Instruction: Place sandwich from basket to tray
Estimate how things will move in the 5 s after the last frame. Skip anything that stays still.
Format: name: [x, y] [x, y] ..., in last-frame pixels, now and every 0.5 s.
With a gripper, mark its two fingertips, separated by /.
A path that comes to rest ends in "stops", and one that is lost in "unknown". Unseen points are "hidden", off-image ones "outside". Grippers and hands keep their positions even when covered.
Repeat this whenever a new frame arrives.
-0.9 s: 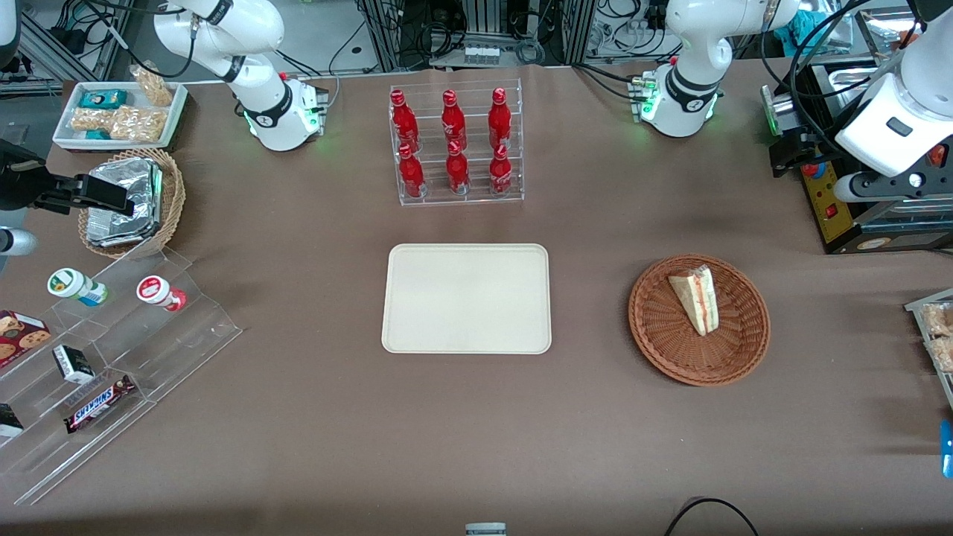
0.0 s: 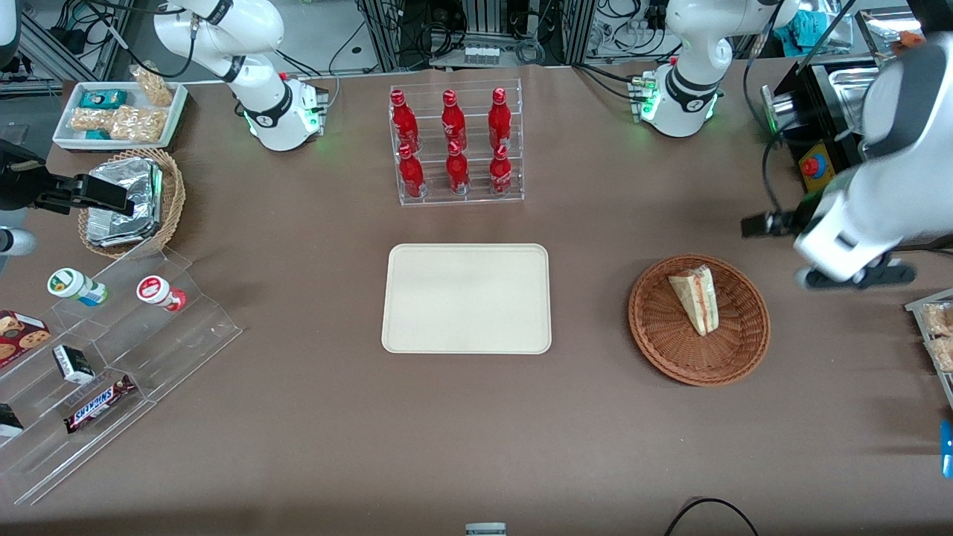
triangular sandwich: [695, 298] [695, 298] [695, 298] [695, 298] [695, 298] [695, 298] [663, 298] [620, 298] [555, 293] [493, 284] [470, 280]
gripper: [748, 233]/[805, 228] [708, 293]/[752, 282] [684, 304]/[723, 291] [685, 299]/[723, 286] [683, 293]/[718, 278] [682, 291]/[709, 279] [693, 293]/[701, 289] [657, 289]/[665, 287] [550, 263]/[559, 264] [489, 267]/[500, 267] [466, 263]/[476, 263]

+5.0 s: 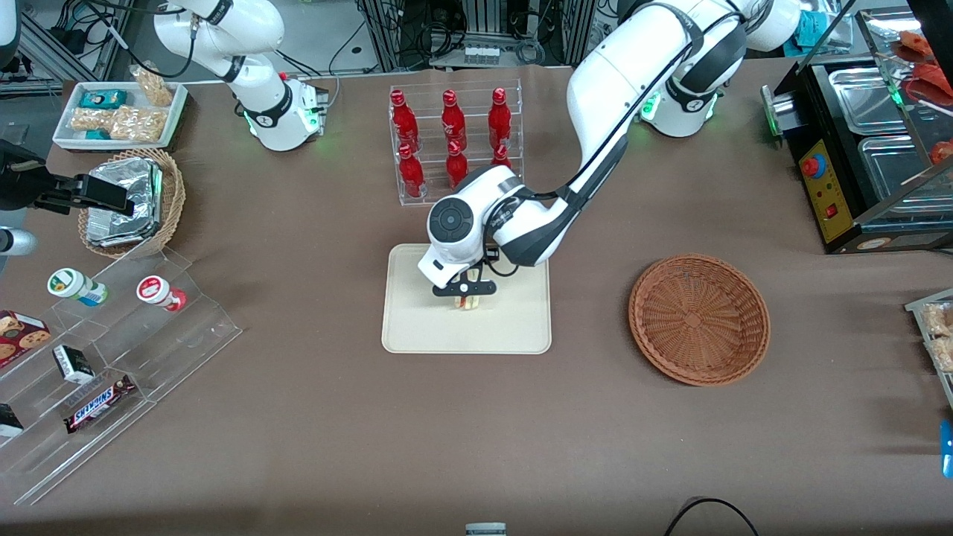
gripper: [465, 264]/[476, 263] [459, 267]/[481, 265] [471, 281]/[513, 274] [607, 246]/[660, 242] [740, 223]/[798, 221] [738, 219]/[797, 219] [707, 199]/[768, 202] [707, 166]/[766, 163] [729, 169]/[790, 164] [741, 176]/[802, 170] [737, 175]/[799, 169]

